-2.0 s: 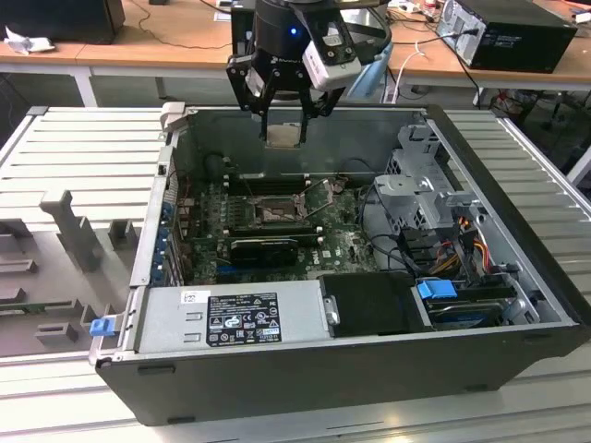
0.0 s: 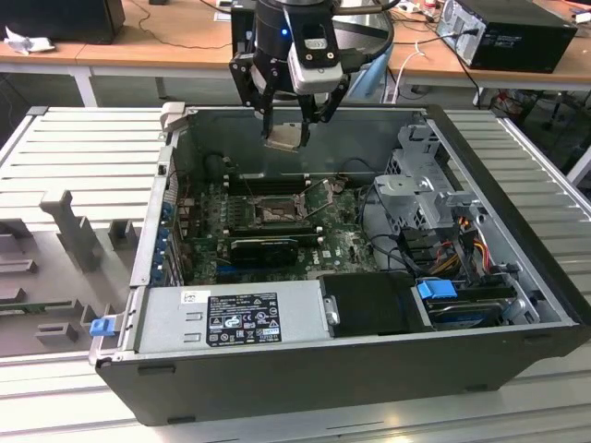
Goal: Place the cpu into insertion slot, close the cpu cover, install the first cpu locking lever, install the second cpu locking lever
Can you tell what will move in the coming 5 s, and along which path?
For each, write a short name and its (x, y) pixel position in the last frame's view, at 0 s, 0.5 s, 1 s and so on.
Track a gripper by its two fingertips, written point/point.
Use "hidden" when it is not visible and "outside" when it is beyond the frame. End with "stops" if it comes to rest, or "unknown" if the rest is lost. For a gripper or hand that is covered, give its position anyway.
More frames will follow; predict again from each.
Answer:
square silver CPU: (284, 138) (285, 138) (286, 139) (287, 140) (288, 140) (289, 141) (290, 142) (291, 142) stops
gripper: (302, 145)/(271, 138) (303, 147)/(272, 138) (303, 149)/(274, 138) (304, 151)/(276, 139) (304, 152)/(278, 139) (304, 153)/(279, 139) (304, 154)/(280, 139) (304, 155)/(282, 139) (304, 156)/(283, 140) stops

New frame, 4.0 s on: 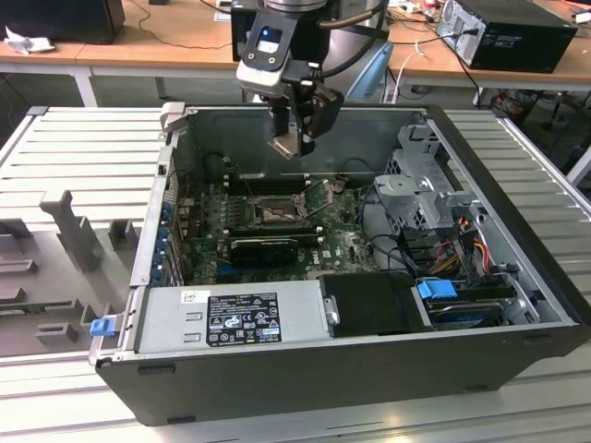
square silver CPU: (292, 143) (293, 144) (294, 146) (294, 147) (295, 148) (296, 150) (296, 154) (295, 158) (295, 160) (295, 162) (294, 165)
gripper: (304, 156)/(283, 140) (303, 158)/(285, 140) (303, 159)/(286, 141) (302, 160)/(288, 141) (301, 162)/(291, 143) (300, 164)/(293, 144) (299, 169)/(294, 149) (298, 173)/(293, 152) (298, 175)/(293, 155) stops

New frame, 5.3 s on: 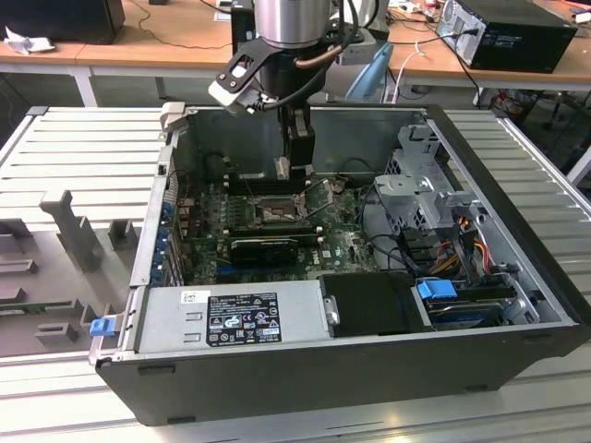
square silver CPU: (294, 167) (292, 172) (292, 176) (292, 179) (291, 182) (290, 184) (289, 187) (288, 190) (288, 191) stops
gripper: (297, 182)/(292, 162) (295, 187)/(290, 167) (294, 192)/(291, 172) (293, 194)/(291, 174) (293, 195)/(291, 175) (292, 195)/(291, 175) (291, 199)/(290, 179) (289, 204)/(288, 184) (289, 207)/(286, 187) stops

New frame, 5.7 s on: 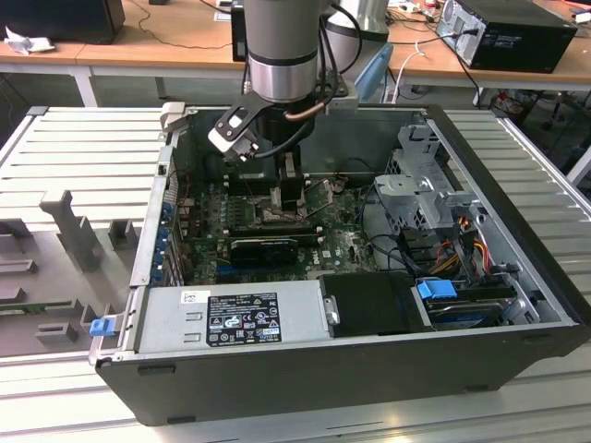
square silver CPU: (287, 197) (287, 197) (286, 199) (283, 200) (281, 201) (280, 203) (279, 205) stops
gripper: (289, 212)/(286, 192) (289, 213)/(286, 193) (287, 214)/(284, 194) (284, 213)/(281, 194) (280, 217)/(278, 198) (279, 220)/(276, 201) (278, 222)/(276, 203) stops

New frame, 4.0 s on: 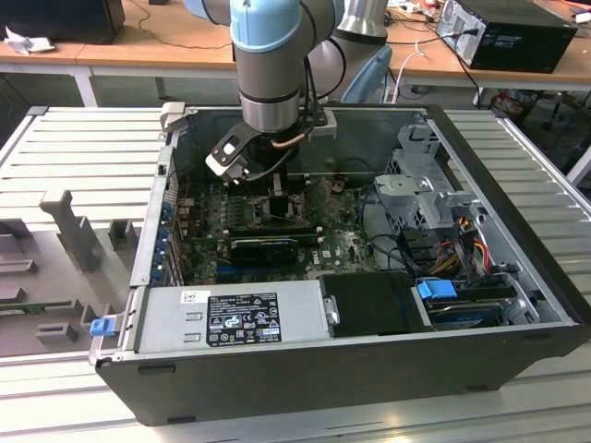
gripper: (278, 223)/(276, 205) (278, 224)/(276, 205) (278, 225)/(276, 203) (278, 223)/(276, 201) (278, 219)/(276, 202) (277, 208)/(277, 208) (277, 207)/(277, 207) (278, 206)/(278, 206) (284, 206)/(284, 206) stops

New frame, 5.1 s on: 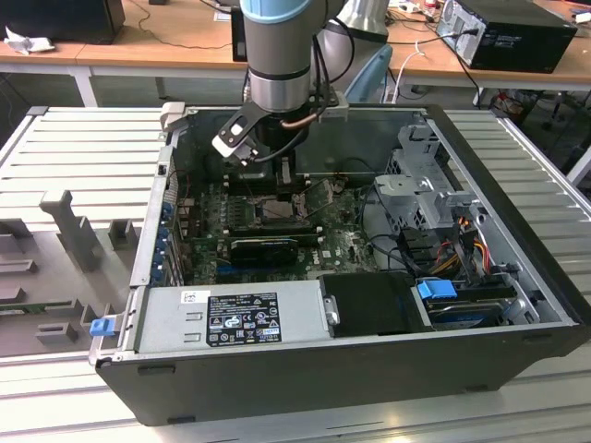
gripper: (284, 203)/(284, 202) (285, 202)/(285, 201) (285, 199)/(285, 199) (288, 199)/(288, 199) (288, 196)/(288, 196) (289, 194)/(289, 193) (293, 193)/(293, 193) (296, 190)/(295, 190) (297, 189)/(297, 189) (304, 189)/(304, 189) (310, 189)/(310, 189)

